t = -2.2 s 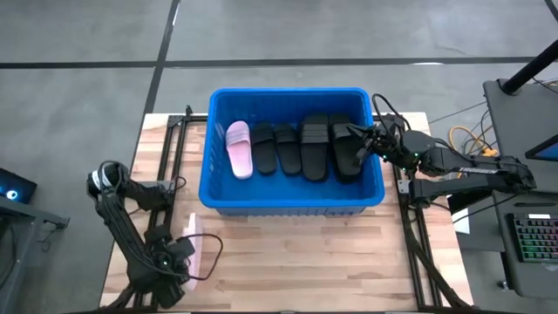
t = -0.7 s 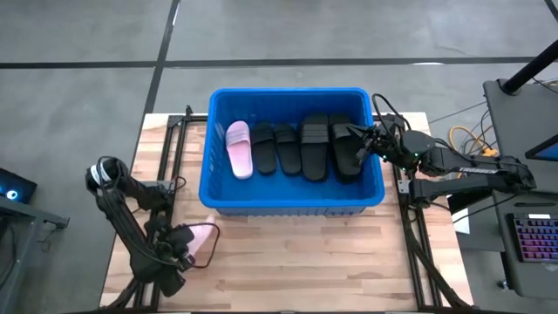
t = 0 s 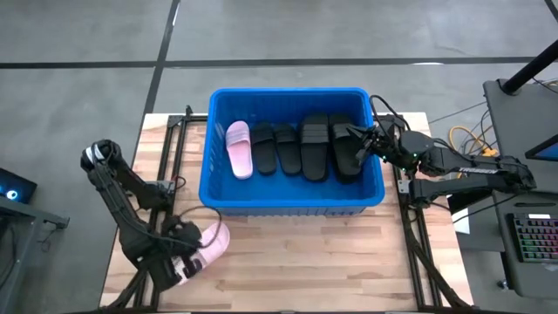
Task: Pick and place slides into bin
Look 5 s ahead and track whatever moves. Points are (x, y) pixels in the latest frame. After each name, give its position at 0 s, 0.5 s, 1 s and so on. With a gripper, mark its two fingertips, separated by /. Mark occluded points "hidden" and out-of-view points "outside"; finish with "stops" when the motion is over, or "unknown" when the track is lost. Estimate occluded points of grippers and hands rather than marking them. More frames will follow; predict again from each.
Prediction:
pink slide sandal: (202, 253) (202, 253) (204, 254) (208, 257) (235, 259) (268, 188) (256, 148) (237, 135) (235, 138) (235, 139) (234, 144)
robot's left gripper: (200, 247)/(200, 247) (202, 254)/(200, 270) (203, 235)/(200, 251) (213, 244)/(213, 246) (246, 247)/(246, 248) (269, 164)/(269, 164) (252, 122)/(252, 122) (233, 118)/(233, 118) (231, 123)/(231, 123) (233, 117)/(235, 125) (234, 109)/(237, 128)

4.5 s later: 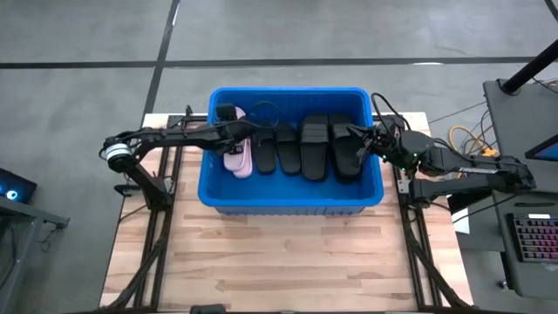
robot's left gripper: (233, 117)/(235, 125) (234, 109)/(237, 128) (232, 108)/(236, 128) (233, 113)/(235, 133) (244, 122)/(244, 136) (240, 122)/(240, 122) (230, 121)/(230, 121) (229, 127)/(229, 127) (229, 125)/(232, 132) (227, 122)/(232, 140) (225, 126)/(229, 145)

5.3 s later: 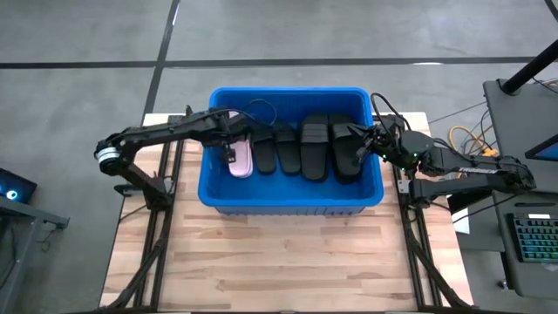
robot's left gripper: (225, 126)/(230, 146) (266, 121)/(270, 134) (279, 145)/(279, 145) (256, 158)/(256, 158) (228, 159)/(228, 159) (205, 159)/(205, 159) (213, 167)/(213, 167) (212, 166)/(212, 166) (210, 161)/(210, 161) stops
robot's right gripper: (347, 125)/(348, 125) (347, 125)/(348, 125) (347, 125)/(348, 125) (346, 128)/(346, 128) (346, 128)/(346, 128) (337, 132)/(337, 132) (323, 135)/(324, 135) (322, 141)/(322, 141) (361, 154)/(361, 153) (387, 163)/(387, 163) (369, 168)/(369, 167)

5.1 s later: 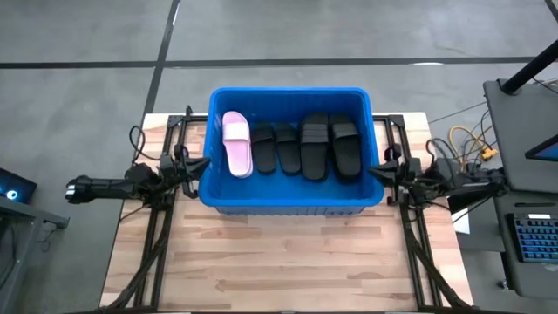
robot's left gripper: (213, 161)/(213, 161) (214, 163)/(214, 163) (218, 172)/(218, 172) stops

